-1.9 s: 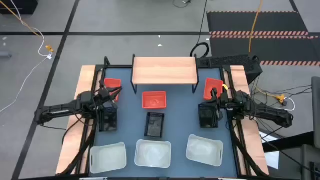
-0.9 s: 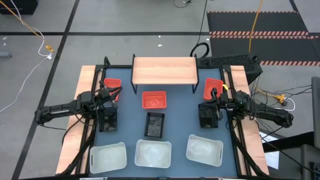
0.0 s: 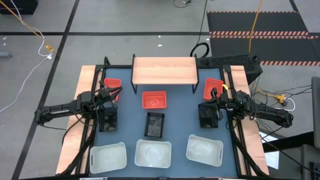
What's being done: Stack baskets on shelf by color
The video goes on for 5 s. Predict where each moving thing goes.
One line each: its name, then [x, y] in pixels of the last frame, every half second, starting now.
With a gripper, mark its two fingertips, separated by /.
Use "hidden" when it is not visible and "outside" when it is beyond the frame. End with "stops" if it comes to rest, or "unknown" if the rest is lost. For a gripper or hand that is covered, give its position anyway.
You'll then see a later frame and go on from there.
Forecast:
red plastic basket: [111, 90] [111, 90] [111, 90] [111, 90] [111, 90] [111, 90] [111, 90] [110, 89] [116, 81] [121, 73] [127, 67]
robot's left gripper: [122, 87]/[123, 88] [122, 87]/[123, 88] [122, 87]/[123, 88] [121, 85]/[121, 86] [125, 89]/[126, 90] [138, 100]/[138, 103] [119, 96]/[123, 101] [112, 97]/[116, 100] [115, 99]/[116, 100] [119, 78]/[119, 79] [139, 62]/[139, 62]
robot's right gripper: [201, 105]/[201, 105] [202, 95]/[202, 95] [202, 95]/[202, 95] [203, 91]/[203, 91] [204, 90]/[204, 90] [200, 90]/[201, 87] [199, 88]/[201, 85] stops

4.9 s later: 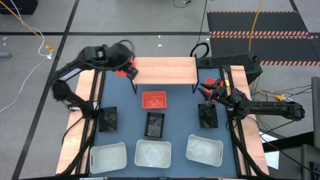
red plastic basket: [125, 66] [135, 69] [142, 71] stops
robot's left gripper: [133, 63]/[133, 63] [150, 72]/[150, 72] [151, 77]/[152, 78] [150, 76]/[151, 77] [148, 74]/[150, 81] [147, 77]/[150, 85] [126, 105]/[128, 112] [117, 124]/[118, 129] [110, 127]/[111, 132] [112, 126]/[113, 132] [113, 128]/[114, 128]

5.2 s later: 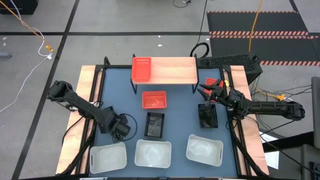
black plastic basket: [106, 120] [118, 108] [165, 84] [173, 58] [165, 58] [162, 64] [161, 68] stops
robot's left gripper: [114, 128]/[115, 129] [129, 118]/[130, 118] [165, 95]/[165, 95] [173, 68]/[173, 68] [168, 68]/[168, 69] [164, 73]/[164, 74] [165, 78]/[165, 79] [164, 77]/[164, 81] [153, 70]/[155, 78] [142, 85]/[147, 93] [128, 118]/[133, 125]

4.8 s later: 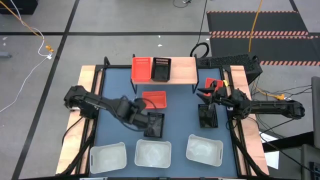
white plastic basket: [108, 157] [108, 157] [107, 158] [106, 159] [106, 159] [106, 154] [111, 148] [135, 120] [170, 73] [186, 59] [183, 63]
robot's left gripper: [133, 109]/[139, 115] [127, 128]/[134, 132] [128, 151]/[136, 151] [128, 150]/[136, 151] [119, 151]/[127, 151] [120, 147]/[125, 148] [132, 147]/[132, 147] [145, 122]/[145, 122] [167, 77]/[167, 77] [192, 75]/[192, 75] [186, 77]/[187, 78]
robot's right gripper: [197, 92]/[198, 88] [198, 90]/[199, 87] [198, 90]/[199, 86] [202, 86]/[204, 82] [201, 87]/[202, 83] [200, 87]/[201, 83] [198, 88]/[199, 85] [198, 88]/[199, 85] [201, 86]/[202, 83] [205, 84]/[206, 80] [202, 85]/[203, 82]

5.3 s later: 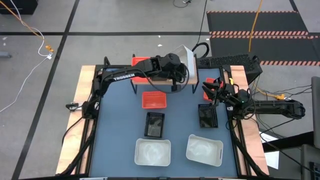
robot's left gripper: [186, 75]/[186, 76] [186, 72]/[186, 77] [187, 73]/[187, 79] [175, 78]/[176, 84] [179, 75]/[180, 81] [180, 78]/[180, 85] [161, 95]/[162, 102] [143, 103]/[141, 109] [144, 102]/[140, 106] [146, 100]/[143, 103] [149, 105]/[148, 105]
robot's right gripper: [202, 85]/[203, 82] [202, 85]/[203, 82] [200, 86]/[201, 83] [198, 88]/[199, 85] [198, 88]/[198, 85] [196, 92]/[197, 89] [195, 102]/[195, 98] [197, 96]/[197, 92] [197, 95]/[197, 92] [195, 96]/[195, 93] [194, 97]/[194, 93]

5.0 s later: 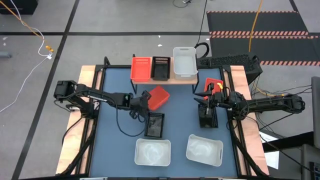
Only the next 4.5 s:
red plastic basket: [156, 98] [158, 103] [154, 96] [150, 76] [140, 58] [139, 62] [141, 68] stops
robot's left gripper: [149, 105]/[148, 105] [149, 110]/[149, 110] [150, 106]/[150, 107] [145, 82]/[145, 83] [138, 67]/[138, 67] [138, 70]/[138, 71] [140, 72]/[140, 74] [143, 76]/[145, 82] [152, 95]/[152, 102] [156, 105]/[156, 112]
robot's right gripper: [194, 97]/[194, 93] [194, 97]/[194, 93] [194, 97]/[194, 94] [194, 97]/[194, 93] [194, 97]/[194, 93] [194, 96]/[194, 93] [194, 96]/[194, 93] [194, 96]/[194, 93] [195, 96]/[195, 93] [189, 104]/[189, 101]

